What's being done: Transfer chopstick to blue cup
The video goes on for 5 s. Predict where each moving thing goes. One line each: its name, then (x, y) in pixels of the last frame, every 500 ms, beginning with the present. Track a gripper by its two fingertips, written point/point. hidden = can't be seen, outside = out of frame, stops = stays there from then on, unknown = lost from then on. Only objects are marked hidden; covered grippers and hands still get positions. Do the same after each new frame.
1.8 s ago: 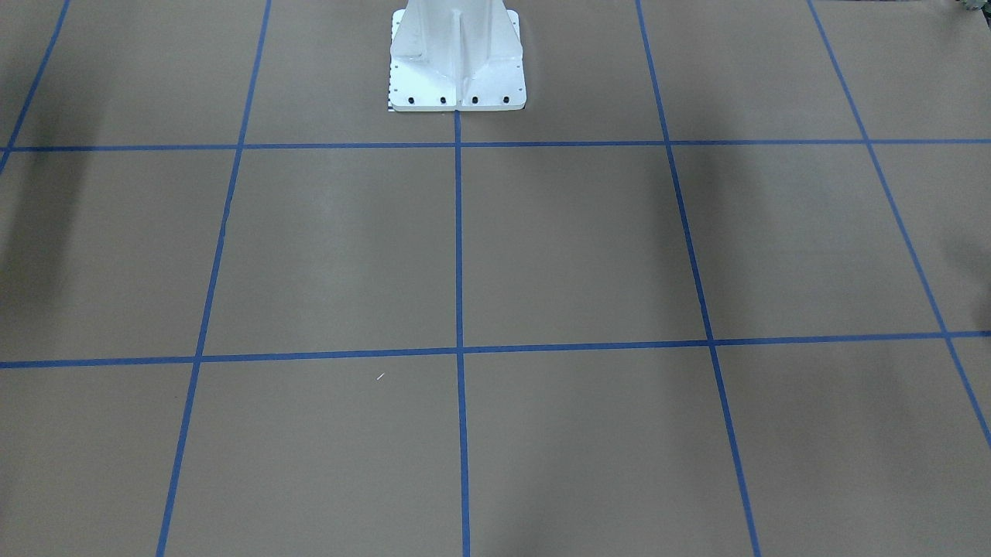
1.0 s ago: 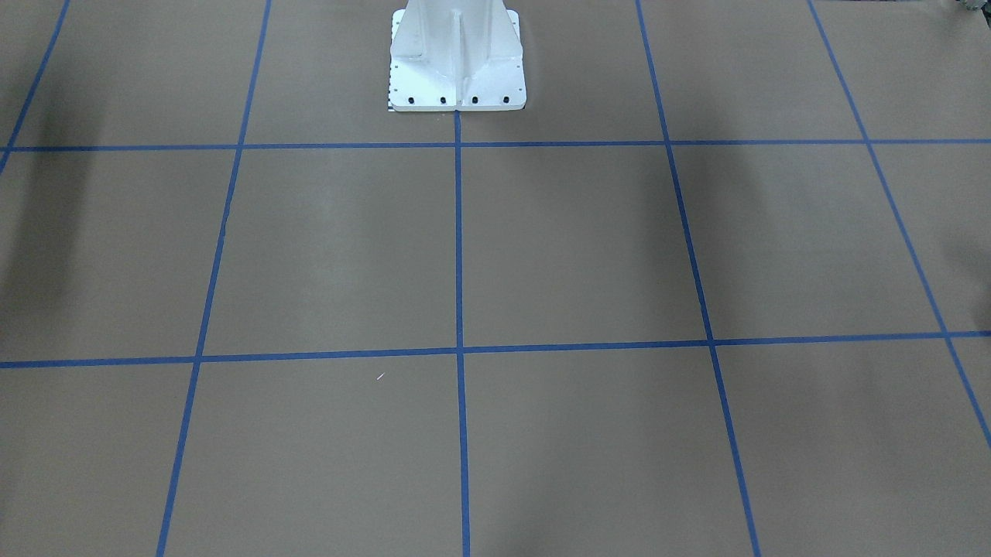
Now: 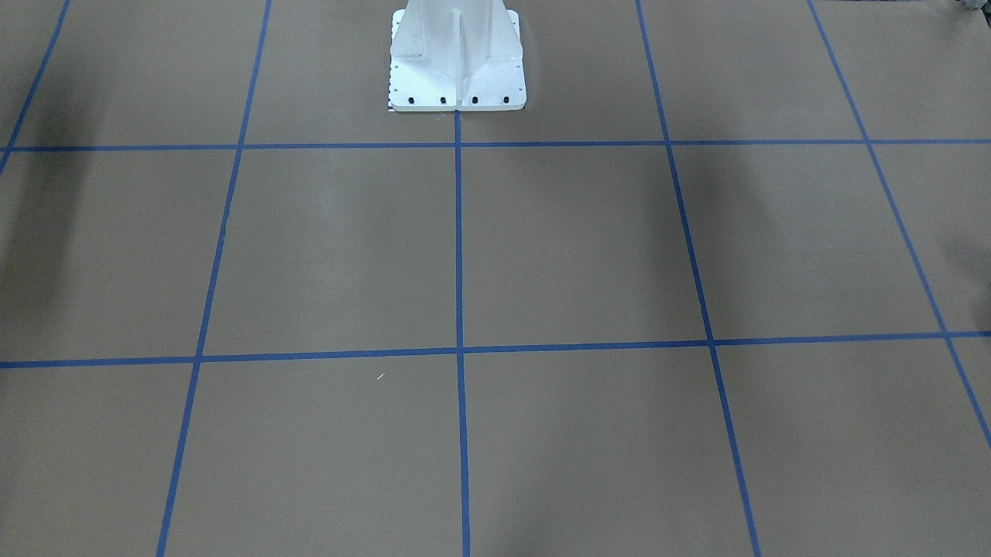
blue cup: hidden hidden hidden hidden hidden hidden hidden hidden (766, 271) (590, 246) (477, 228)
right gripper: outside outside outside outside outside outside outside outside (744, 258)/(773, 256) (563, 240)/(583, 236) (449, 227)/(464, 222)

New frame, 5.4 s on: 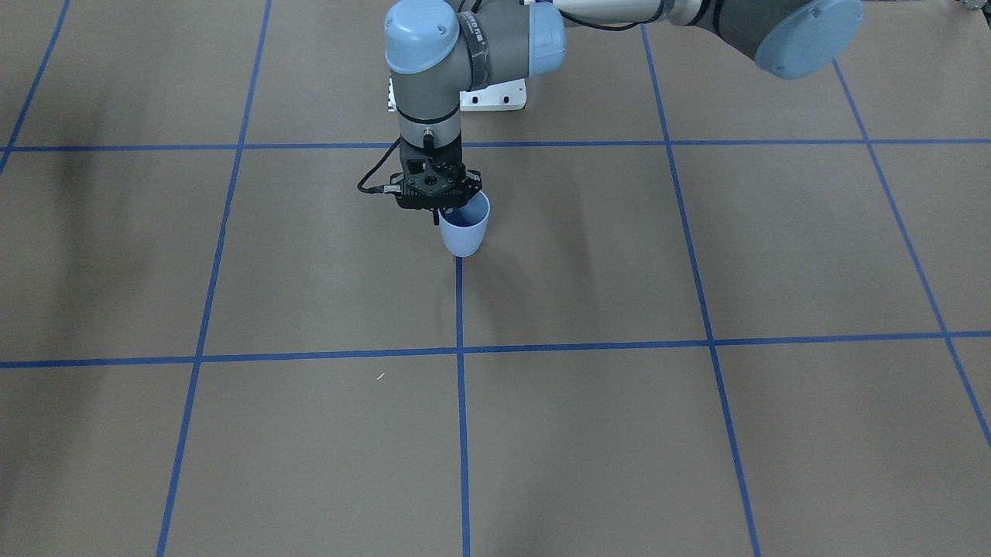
right gripper: (437, 224)/(451, 218) (433, 222)/(446, 217) (409, 213)/(460, 213) (562, 230)/(634, 241) (777, 255)/(862, 280) outside outside outside outside outside outside

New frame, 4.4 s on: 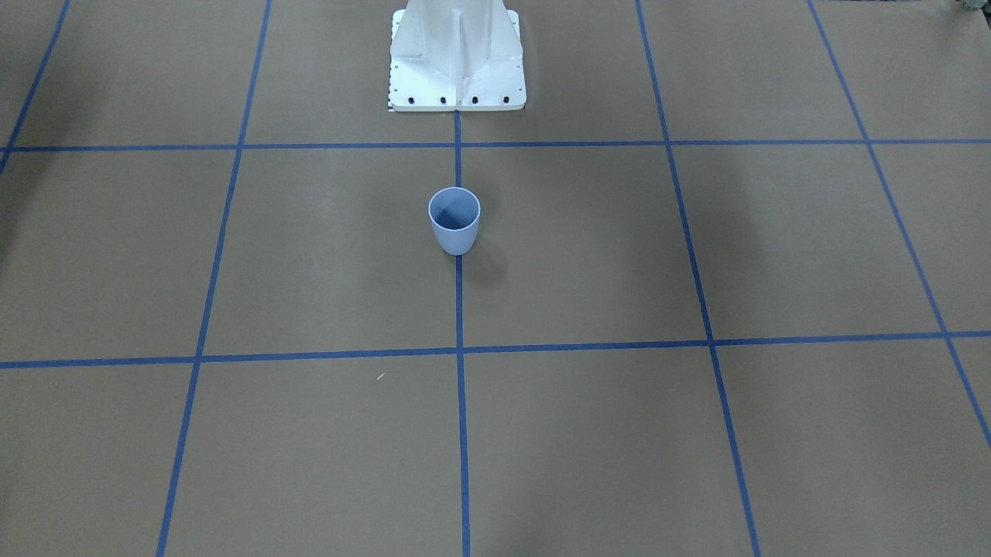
pink chopstick: hidden hidden hidden hidden hidden hidden hidden hidden (273, 221) (399, 199) (416, 200)
left gripper: outside outside outside outside outside outside outside outside (193, 226)/(204, 210) (342, 197)/(355, 182) (369, 198)/(381, 183)

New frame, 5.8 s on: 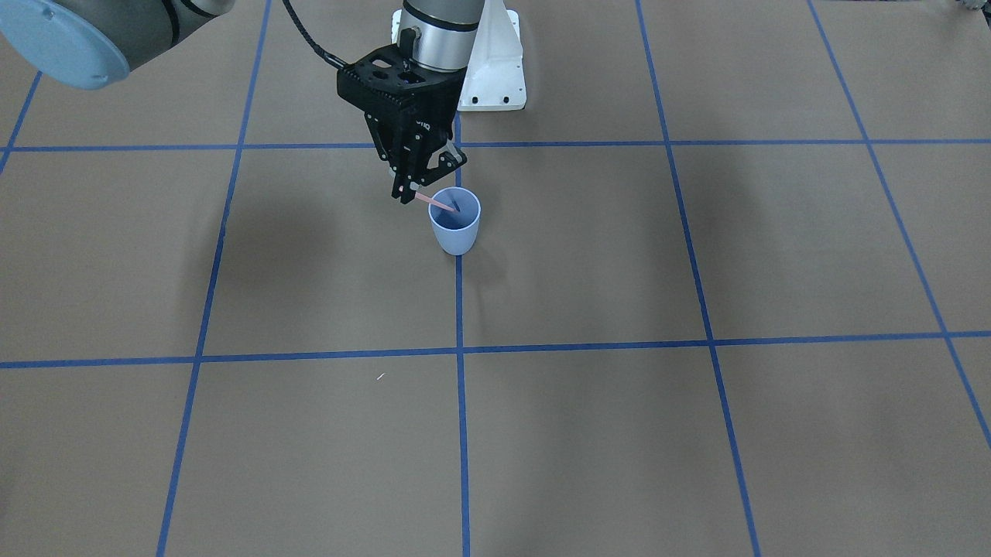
pink chopstick: (437, 203) (437, 212) (437, 221) stops
left gripper: (404, 200)/(417, 187) (368, 195)/(408, 204) (333, 191)/(399, 220) (135, 255)/(225, 275) outside outside outside outside outside outside outside

